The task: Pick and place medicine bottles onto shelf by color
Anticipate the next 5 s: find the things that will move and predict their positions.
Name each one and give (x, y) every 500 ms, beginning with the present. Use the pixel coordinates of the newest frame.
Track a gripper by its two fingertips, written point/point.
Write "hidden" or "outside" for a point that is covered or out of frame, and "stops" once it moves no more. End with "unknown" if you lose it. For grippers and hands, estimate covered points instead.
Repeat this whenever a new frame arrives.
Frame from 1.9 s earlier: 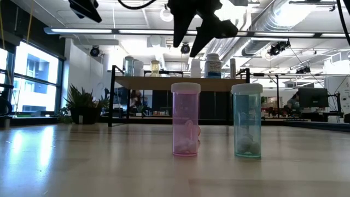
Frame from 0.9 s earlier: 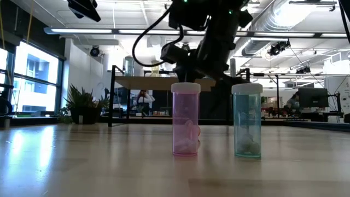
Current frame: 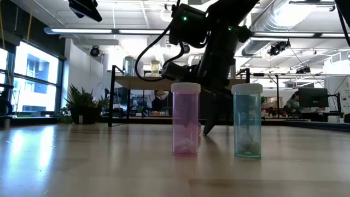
small salmon-pink pill bottle: (192, 130) (196, 129) (166, 92) hidden hidden hidden hidden hidden hidden hidden hidden
robot's left gripper: (101, 20)/(94, 10) (101, 20)/(94, 10) (101, 20)/(94, 10) (100, 23)/(95, 8) (118, 11)/outside outside (139, 3)/outside outside outside outside (142, 4)/outside
robot's right gripper: (187, 127)/(205, 133) (193, 129)/(203, 133) (160, 93)/(169, 98) (132, 35)/(140, 42) (135, 1)/(142, 8) outside outside outside outside outside outside

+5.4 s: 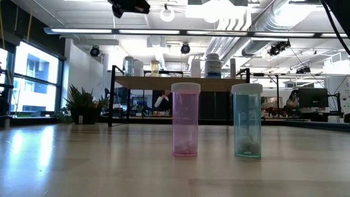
small salmon-pink pill bottle: hidden hidden hidden hidden hidden (173, 41) (175, 53) (179, 68) (181, 72) stops
robot's left gripper: (149, 12)/(150, 9) (157, 13)/(158, 10) (158, 11)/(158, 8) (157, 12)/(158, 8) (151, 17)/(156, 13) (149, 17)/(154, 13) (145, 24)/(151, 21) (144, 26)/(150, 22) (142, 29)/(148, 26) stops
robot's right gripper: outside outside outside outside (160, 11)/(161, 15) (169, 29)/(171, 32) (173, 55)/(175, 57) (175, 68)/(177, 70) (178, 71)/(180, 72) stops

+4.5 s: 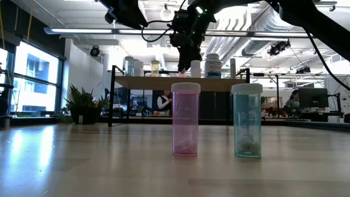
robot's left gripper: (142, 29)/(148, 26) (142, 29)/(148, 26) (141, 30)/(147, 27) (141, 31)/(147, 27) (147, 24)/(151, 17) (153, 15)/(155, 4) (166, 8)/outside (185, 13)/outside (196, 34)/(195, 12) (199, 68)/(198, 53) (200, 105)/(200, 102)
robot's right gripper: (180, 71)/(182, 73) (180, 71)/(182, 73) (179, 68)/(182, 71) (180, 59)/(183, 62) (183, 42)/(186, 46) (184, 16)/(187, 22) outside/(185, 8) outside/(184, 1) outside/(189, 4) stops

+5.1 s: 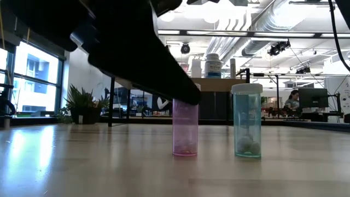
purple pill bottle with white cap: (185, 119) (186, 119) (182, 99) (188, 57) (175, 44) (157, 34) (159, 45) (160, 52) (164, 54) (167, 55) (171, 53)
robot's left gripper: (198, 107)/(199, 104) (199, 104)/(199, 103) (195, 88)/(194, 85) (195, 50)/(197, 46) (179, 38)/(181, 36) (160, 30)/(163, 29) (155, 28)/(158, 27) (160, 52)/(164, 51) (161, 64)/(165, 63) (169, 53)/(172, 52) (174, 50)/(176, 48)
robot's right gripper: outside/(189, 3) outside/(189, 3) outside/(189, 4) (188, 9)/(193, 14) (195, 22)/(200, 24) (198, 26)/(203, 28) (199, 26)/(203, 28) (200, 29)/(205, 30) stops

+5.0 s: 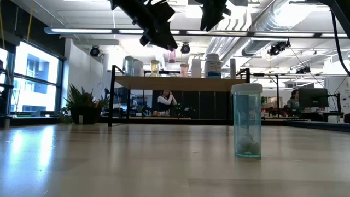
purple pill bottle with white cap: (171, 53) (176, 68) stops
robot's left gripper: (174, 50)/(176, 48) (178, 63)/(181, 62) (177, 64)/(181, 63) (178, 64)/(181, 63) (176, 64)/(182, 62) (176, 63)/(183, 61) (172, 52)/(179, 49) (162, 33)/(166, 27) (141, 36)/(141, 25) (121, 25)/(116, 7) (113, 17)/outside
robot's right gripper: (202, 30)/(207, 32) (202, 31)/(207, 32) (202, 31)/(207, 32) (202, 31)/(207, 32) (203, 31)/(207, 32) (206, 32)/(211, 33) (213, 21)/(217, 24) (218, 13)/(220, 19) (222, 8)/(226, 18) outside/(234, 13) outside/(237, 17)

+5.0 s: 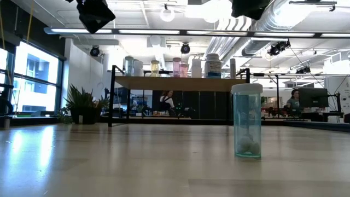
teal pill bottle with white cap: (247, 120) (247, 120) (247, 120) (247, 120) (248, 120) (238, 117) (190, 91) (152, 51) (152, 31) (165, 28) (177, 30)
robot's left gripper: (113, 17)/outside (112, 18)/outside (114, 23)/(106, 4) (114, 24)/(107, 6) (114, 24)/(107, 7) (114, 24)/(107, 6) (125, 10)/outside (131, 12)/(129, 2) (131, 22)/(132, 15) (129, 29)/(131, 24) (128, 31)/(130, 26)
robot's right gripper: outside/(237, 17) (236, 21)/(227, 40) (255, 60)/(236, 72) (256, 89)/(236, 97) (253, 93)/(238, 99) (245, 92)/(234, 97) (194, 71)/(192, 80) (149, 33)/(154, 41) (151, 19)/(155, 25) (163, 20)/(166, 23) (175, 22)/(179, 25)

